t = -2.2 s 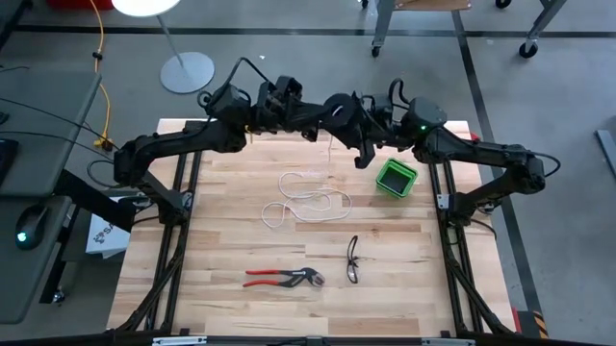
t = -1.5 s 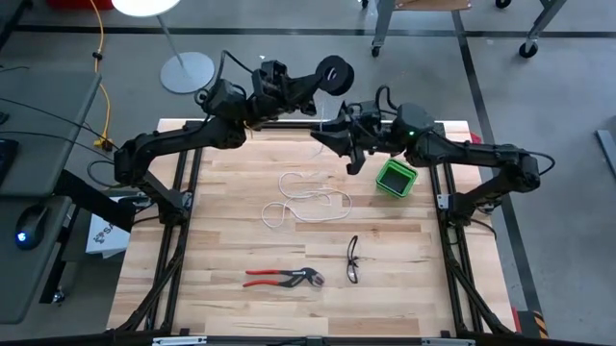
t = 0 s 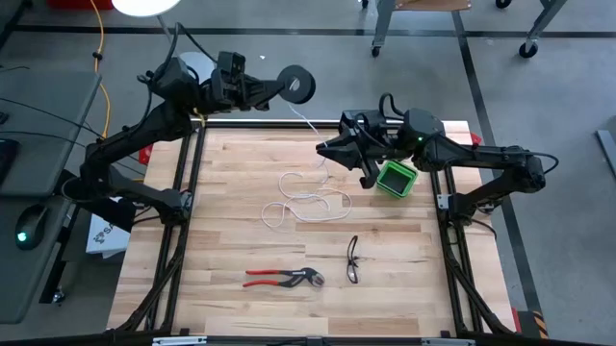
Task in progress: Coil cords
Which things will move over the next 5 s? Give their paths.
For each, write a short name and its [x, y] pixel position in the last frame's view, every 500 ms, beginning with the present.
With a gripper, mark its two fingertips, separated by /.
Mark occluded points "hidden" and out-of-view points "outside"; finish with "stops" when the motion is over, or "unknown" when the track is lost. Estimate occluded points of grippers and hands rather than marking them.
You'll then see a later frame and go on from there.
black spool: [295, 85] [284, 96] [285, 115] [296, 136] [321, 148] [337, 134] [348, 104] [338, 74] [325, 52] [320, 57] [323, 62]
robot's left gripper: [285, 84]/[285, 84] [271, 94]/[271, 94] [272, 113]/[272, 113] [286, 134]/[286, 134] [313, 142]/[313, 142] [326, 130]/[326, 130] [335, 102]/[335, 102] [336, 72]/[336, 72] [311, 53]/[311, 53] [307, 60]/[307, 60] [310, 65]/[310, 65]
robot's right gripper: [318, 149]/[317, 147] [330, 147]/[330, 147] [331, 140]/[331, 140] [334, 130]/[334, 130] [337, 127]/[337, 127] [337, 124]/[337, 124] [328, 123]/[328, 123] [329, 124]/[329, 124] [330, 134]/[328, 131] [320, 126]/[318, 117] [309, 126]/[309, 119]

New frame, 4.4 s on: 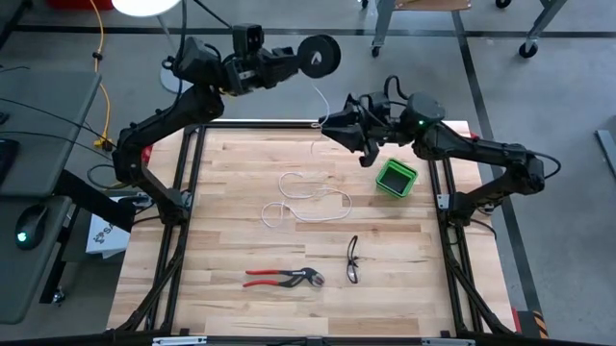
black spool: [319, 56] [323, 62] [323, 62] [319, 63] [298, 67] [292, 106] [317, 151] [351, 151] [361, 112] [349, 99] [337, 85]
white cord: [307, 181] [306, 182] [306, 182] [306, 182] [307, 182] [308, 186] [309, 192] [310, 194] [310, 191] stops
robot's left gripper: [305, 57]/[305, 57] [311, 66]/[311, 66] [310, 65]/[310, 65] [310, 66]/[310, 66] [289, 62]/[289, 62] [274, 106]/[274, 106] [312, 150]/[312, 150] [343, 145]/[343, 145] [346, 98]/[346, 98] [331, 78]/[331, 78] [319, 82]/[319, 82]
robot's right gripper: [322, 128]/[319, 119] [311, 124]/[311, 116] [308, 128]/[308, 126] [309, 124]/[309, 119] [320, 138]/[320, 138] [338, 134]/[338, 134] [340, 128]/[340, 128] [340, 142]/[340, 142] [340, 143]/[340, 143] [342, 139]/[340, 131] [327, 129]/[329, 120]

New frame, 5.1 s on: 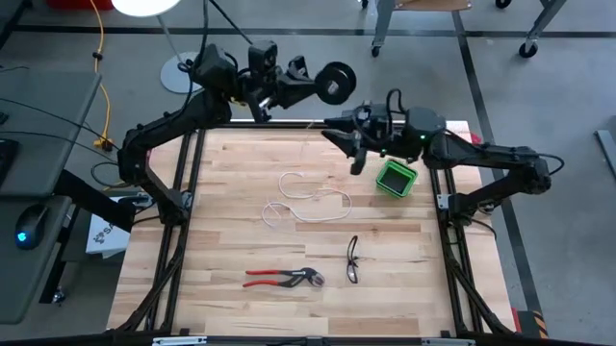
black spool: [335, 83] [339, 86] [342, 86] [321, 98] [307, 126] [327, 160] [354, 136] [354, 91] [343, 61] [347, 70] [351, 78]
robot's left gripper: [322, 86]/[322, 86] [328, 92]/[328, 92] [329, 91]/[329, 91] [310, 78]/[310, 78] [294, 128]/[294, 128] [317, 166]/[317, 166] [346, 134]/[346, 134] [342, 83]/[342, 83] [328, 64]/[328, 64] [335, 71]/[335, 71] [336, 80]/[336, 80]
robot's right gripper: [322, 131]/[324, 122] [316, 134]/[318, 125] [317, 133]/[317, 129] [333, 141]/[333, 141] [343, 136]/[343, 136] [343, 136]/[343, 136] [345, 137]/[345, 137] [330, 140]/[330, 137] [329, 138]/[329, 129] [326, 136]/[326, 130] [325, 130]/[328, 120]

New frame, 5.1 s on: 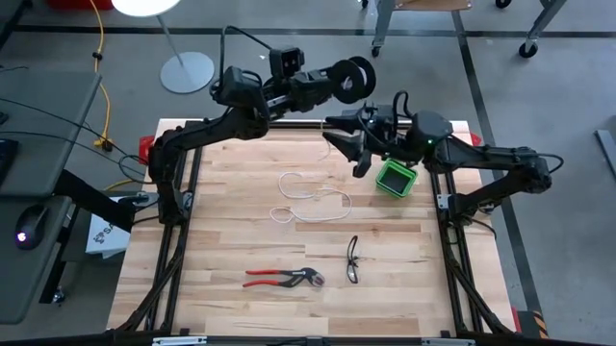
black spool: [352, 80] [357, 83] [345, 68] [336, 91] [334, 144] [348, 167] [362, 128] [357, 98] [354, 89] stops
robot's left gripper: [339, 83]/[339, 83] [344, 89]/[344, 89] [331, 65]/[331, 65] [306, 96]/[306, 96] [302, 142]/[302, 142] [339, 166]/[339, 166] [352, 123]/[352, 123] [339, 88]/[339, 88] [340, 90]/[340, 90] stops
robot's right gripper: [324, 133]/[326, 120] [319, 137]/[320, 127] [329, 141]/[329, 141] [353, 141]/[353, 141] [355, 128]/[355, 128] [341, 140]/[341, 140] [343, 137]/[343, 137] [340, 133]/[338, 126] [319, 140]/[320, 126] [331, 140]/[334, 123] [322, 138]/[327, 123]

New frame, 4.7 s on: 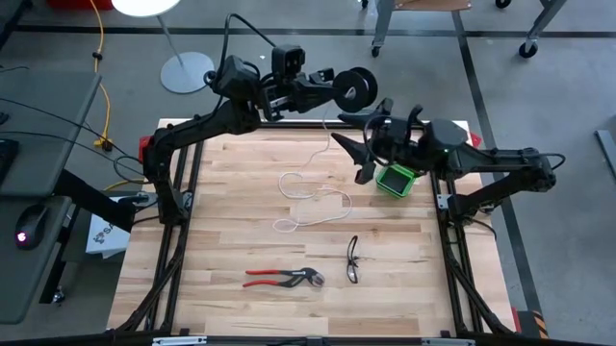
black spool: [355, 89] [356, 92] [355, 90] [314, 94] [316, 155] [351, 159] [348, 138] [345, 118] [344, 100] [346, 85] [345, 65]
white cord: [314, 184] [314, 184] [314, 185] [323, 183] [327, 189] [333, 203] [333, 201] [333, 198] [333, 196] [333, 192] [333, 187]
robot's left gripper: [340, 92]/[340, 92] [342, 94]/[342, 94] [340, 90]/[340, 90] [304, 94]/[304, 94] [306, 150]/[306, 150] [341, 153]/[341, 153] [331, 128]/[331, 128] [328, 105]/[328, 105] [329, 97]/[329, 97] [333, 80]/[333, 80] [334, 67]/[334, 67]
robot's right gripper: [333, 133]/[338, 117] [320, 138]/[324, 125] [325, 136]/[325, 136] [353, 149]/[353, 149] [352, 128]/[352, 128] [343, 129]/[343, 129] [356, 118]/[356, 118] [342, 136]/[344, 124] [326, 133]/[329, 122] [336, 117]/[339, 110] [335, 114]/[335, 114]

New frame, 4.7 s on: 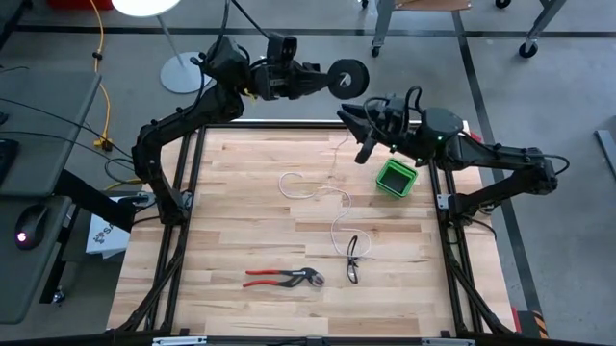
black spool: [347, 79] [343, 56] [330, 70] [317, 99] [321, 145] [336, 161] [342, 146] [353, 118] [353, 76] [338, 32] [333, 31]
white cord: [333, 190] [333, 185] [334, 187] [335, 190] [335, 195] [335, 196] [333, 195] [330, 191] [330, 181] [330, 166] [331, 163]
robot's left gripper: [334, 77]/[334, 77] [332, 57]/[332, 57] [315, 83]/[315, 83] [306, 97]/[306, 97] [314, 142]/[314, 142] [326, 157]/[326, 157] [330, 150]/[330, 150] [340, 117]/[340, 117] [341, 76]/[341, 76] [326, 39]/[326, 39] [317, 27]/[317, 27]
robot's right gripper: [338, 112]/[341, 107] [336, 117]/[336, 117] [351, 125]/[351, 125] [352, 129]/[352, 129] [353, 128]/[353, 128] [356, 130]/[356, 130] [344, 124]/[344, 124] [336, 107]/[336, 106] [333, 111]/[331, 104] [331, 107]/[331, 107] [339, 115]/[339, 115]

